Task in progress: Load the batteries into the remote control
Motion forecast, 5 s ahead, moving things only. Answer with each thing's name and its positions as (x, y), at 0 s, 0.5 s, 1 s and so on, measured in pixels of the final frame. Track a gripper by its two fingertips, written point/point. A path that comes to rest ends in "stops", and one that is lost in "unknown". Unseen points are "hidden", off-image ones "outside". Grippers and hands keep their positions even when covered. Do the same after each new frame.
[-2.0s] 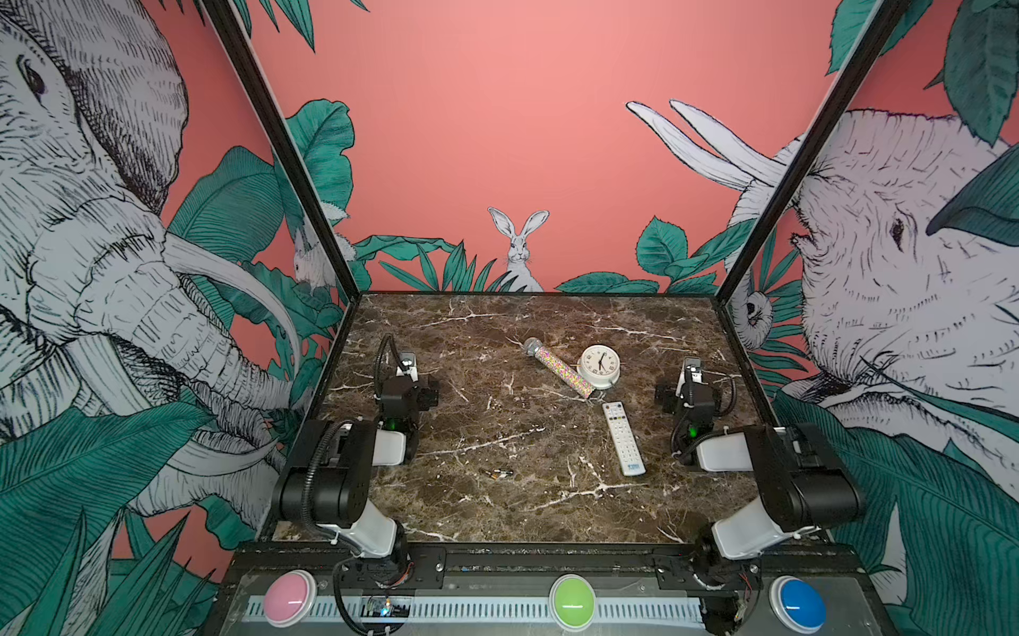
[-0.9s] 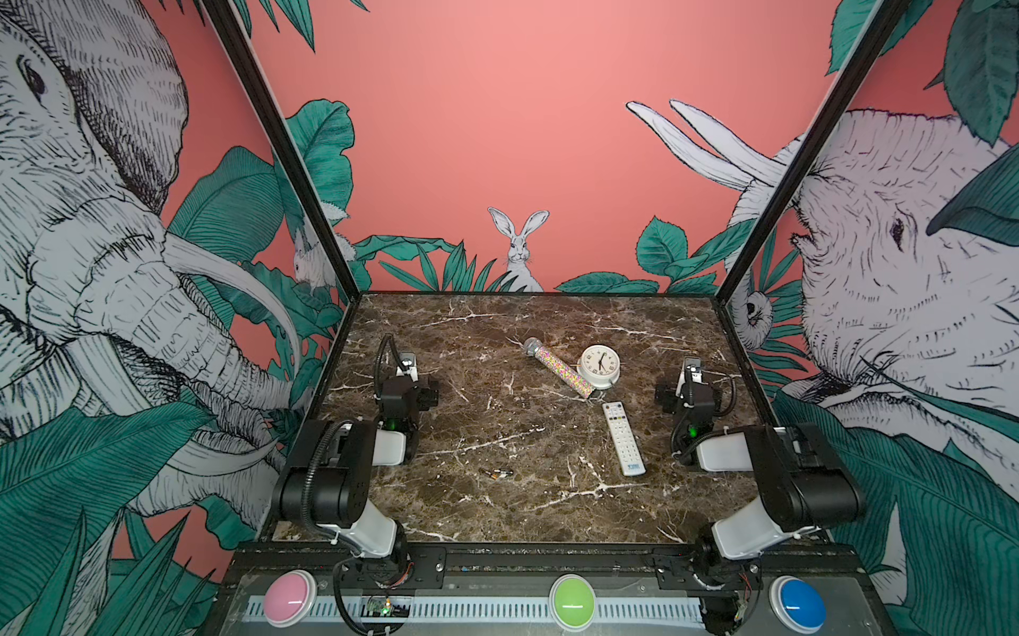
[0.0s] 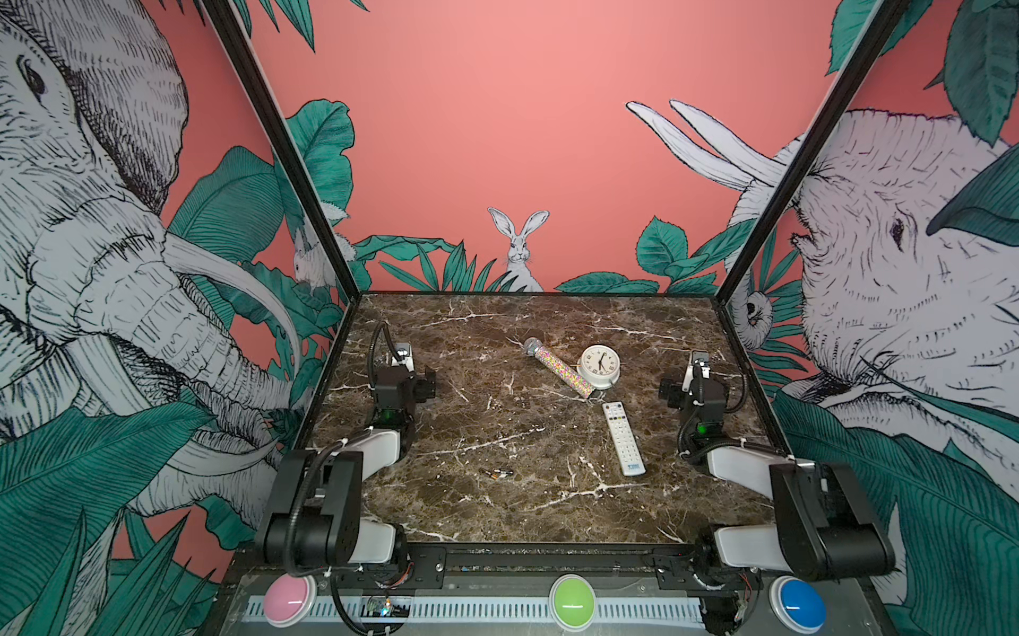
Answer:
white remote control: (623, 437) (623, 437) (623, 437) (623, 437) (623, 437) (623, 437) (623, 437) (622, 437) (615, 434) (596, 420) (576, 406)
robot's left gripper: (385, 369)/(424, 368) (385, 374)/(426, 367) (445, 391)/(483, 391) (487, 391)/(521, 397) (503, 392)/(536, 402) (504, 390)/(537, 401) (504, 386)/(537, 398) (504, 385)/(537, 396) (505, 386)/(537, 397) (512, 386)/(543, 400) (537, 374)/(559, 391)
robot's right gripper: (671, 369)/(711, 375) (662, 366)/(702, 374) (621, 409)/(658, 409) (608, 438)/(643, 436) (608, 444)/(638, 442) (607, 447)/(636, 444) (609, 450)/(636, 446) (612, 449)/(633, 446) (611, 449)/(628, 446) (595, 433)/(609, 429) (574, 418)/(583, 411)

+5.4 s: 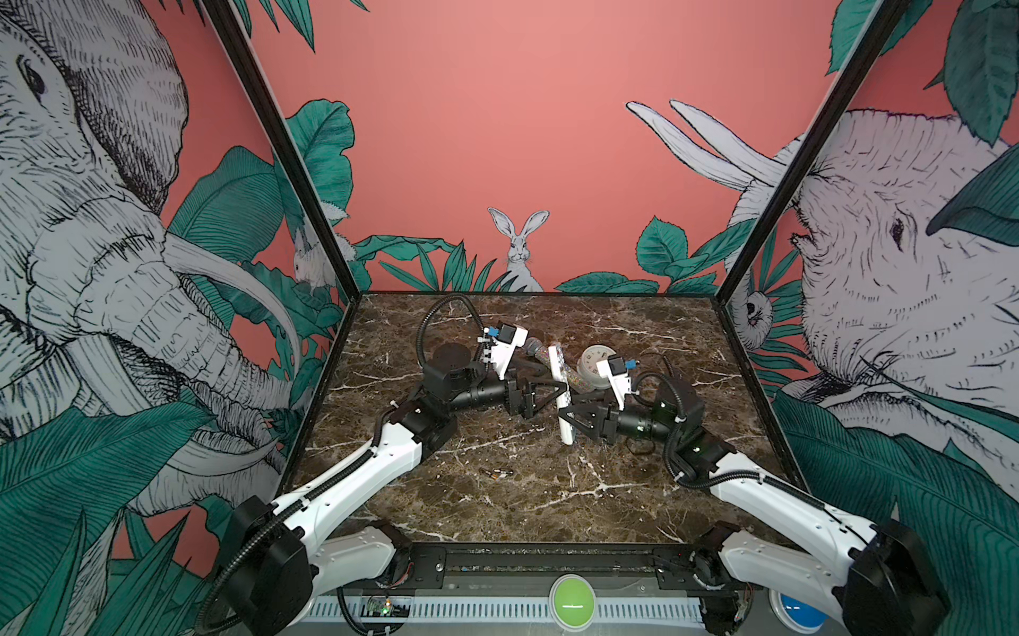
white remote control: (560, 394) (552, 397) (545, 397) (533, 390) (525, 385) (521, 385) (522, 385) (522, 385) (527, 386) (530, 391) (528, 395)
robot's left gripper: (548, 370)/(565, 387) (553, 365)/(565, 379) (556, 367)/(563, 375) (537, 361)/(550, 364) (515, 363)/(530, 359) (511, 364)/(526, 358) (512, 365)/(527, 359) (513, 365)/(529, 357) (505, 357)/(528, 355) (515, 364)/(534, 374) (525, 358)/(538, 371)
robot's right gripper: (561, 414)/(564, 405) (552, 418)/(552, 408) (549, 422)/(548, 411) (554, 422)/(566, 399) (537, 438)/(560, 410) (525, 428)/(544, 408) (523, 420)/(536, 407) (529, 413)/(535, 408) (533, 416)/(538, 409) (537, 427)/(541, 420) (533, 436)/(534, 429)

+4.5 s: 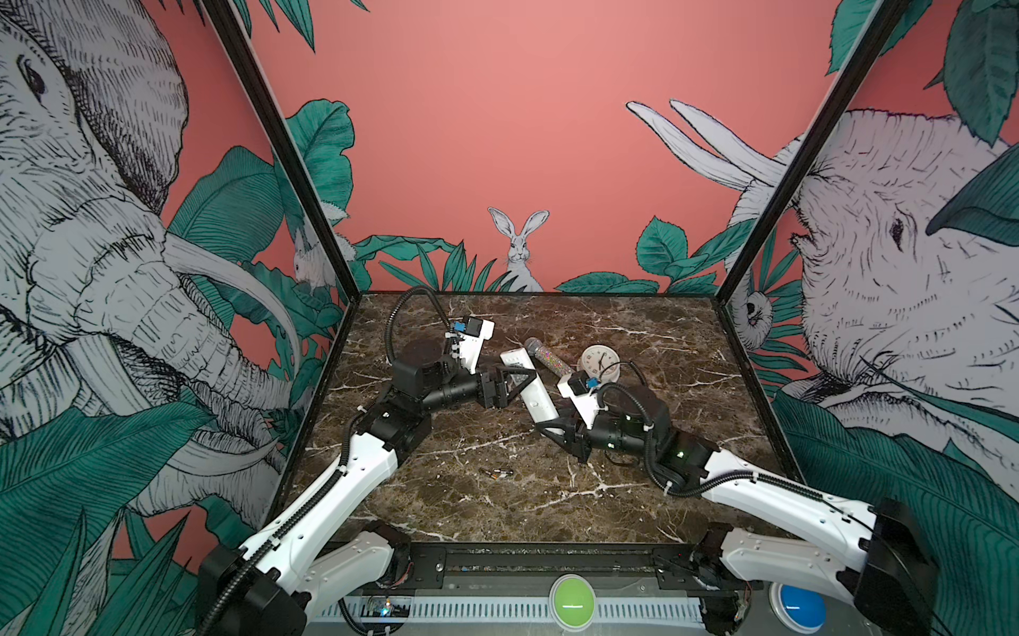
robot's left gripper: (515, 364)/(534, 374) (525, 358)/(538, 371) (530, 356)/(539, 369) (531, 365)/(536, 377) (534, 369)/(537, 377) (538, 373)/(539, 378) (537, 374)/(540, 378) (529, 370)/(533, 372) (529, 379)/(534, 380) (533, 379)/(538, 380) (538, 386)/(542, 388)
robot's right gripper: (537, 427)/(541, 420) (533, 436)/(534, 429) (529, 437)/(530, 430) (531, 429)/(531, 422) (529, 430)/(529, 423) (529, 431)/(528, 423) (534, 444)/(541, 409) (555, 454)/(571, 415) (555, 459)/(569, 414) (552, 457)/(561, 408) (541, 474)/(542, 425)

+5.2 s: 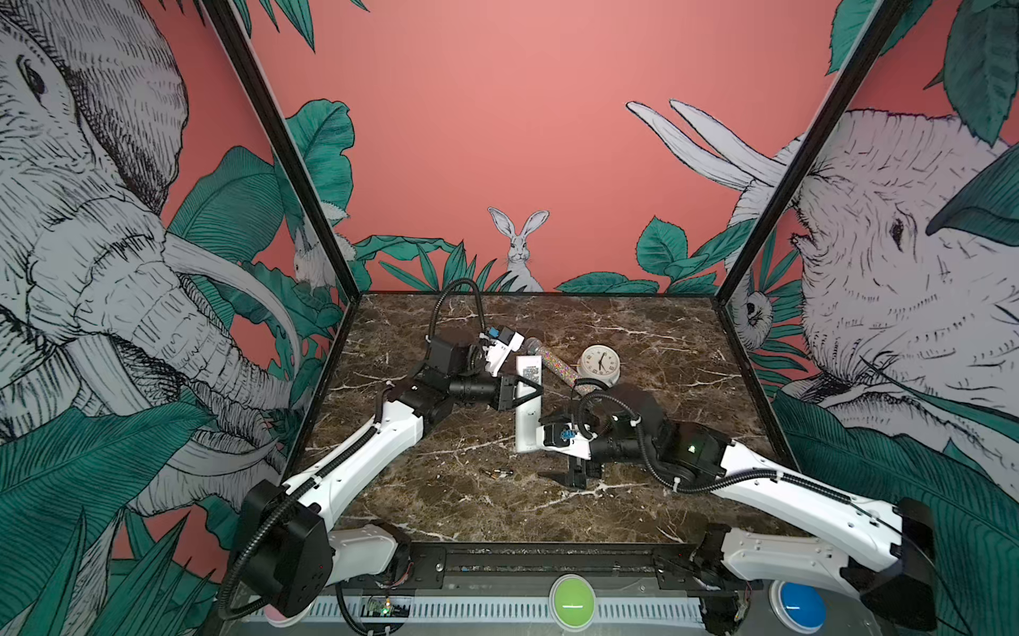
robot's right gripper: (539, 474)/(540, 426) (533, 467)/(535, 418) (530, 464)/(533, 416) (529, 463)/(532, 416) (529, 465)/(532, 419) (529, 464)/(533, 418) (528, 465)/(531, 421) (529, 466)/(531, 426) (531, 465)/(531, 432) (532, 462)/(532, 437) (539, 479)/(538, 456)

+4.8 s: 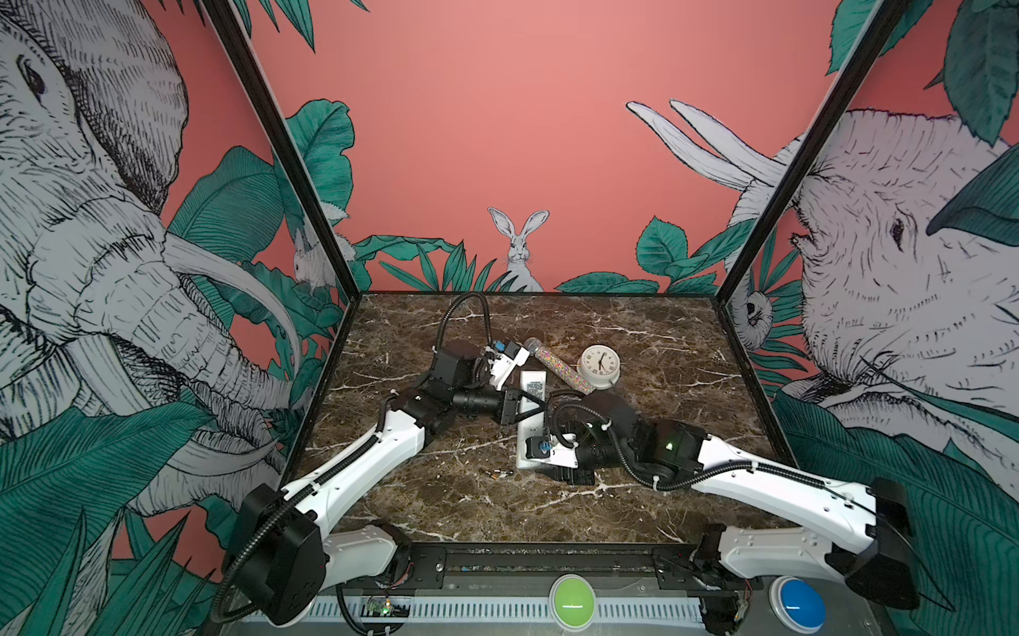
robot's right gripper: (536, 471)/(535, 448) (545, 480)/(544, 450) (534, 468)/(535, 433) (534, 469)/(535, 424) (528, 468)/(530, 421) (526, 466)/(528, 422) (526, 469)/(526, 430) (526, 465)/(526, 434) (527, 465)/(527, 438) stops

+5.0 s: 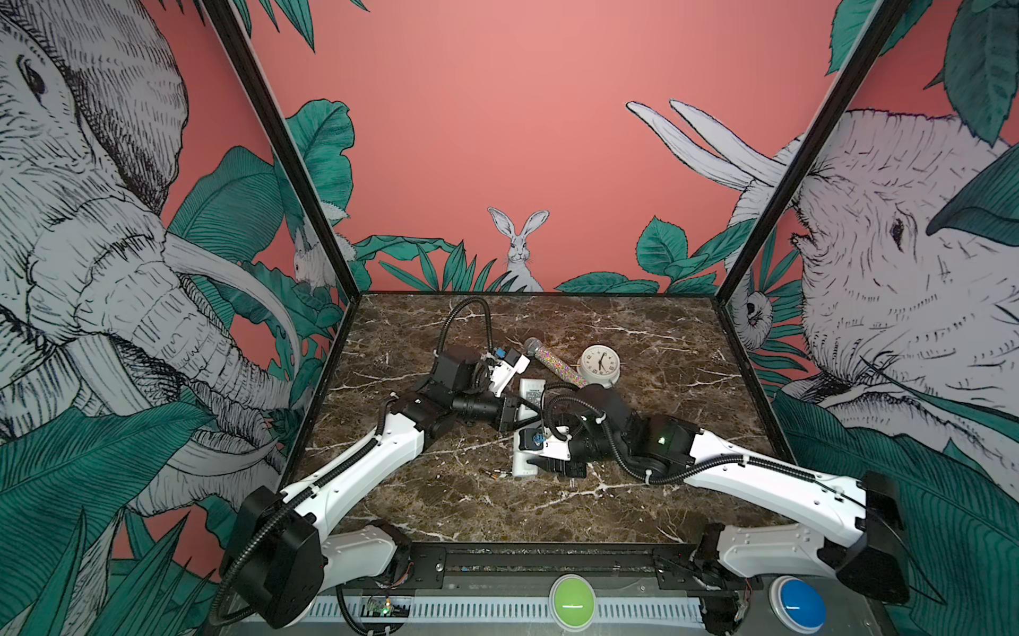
white remote control: (529, 426) (529, 426) (530, 424) (531, 420) (528, 412) (519, 403) stops
robot's left gripper: (539, 412)/(543, 413) (539, 412)/(542, 414) (540, 409)/(543, 411) (541, 405)/(544, 407) (540, 401)/(544, 402) (518, 385)/(523, 384) stops
robot's right gripper: (528, 464)/(528, 442) (529, 465)/(528, 443) (530, 469)/(529, 439) (531, 474)/(532, 433) (534, 464)/(539, 422) (546, 422)/(570, 399) (525, 421)/(549, 406) (518, 422)/(539, 409) (516, 421)/(535, 410) (517, 418)/(530, 410) (517, 416)/(526, 411)

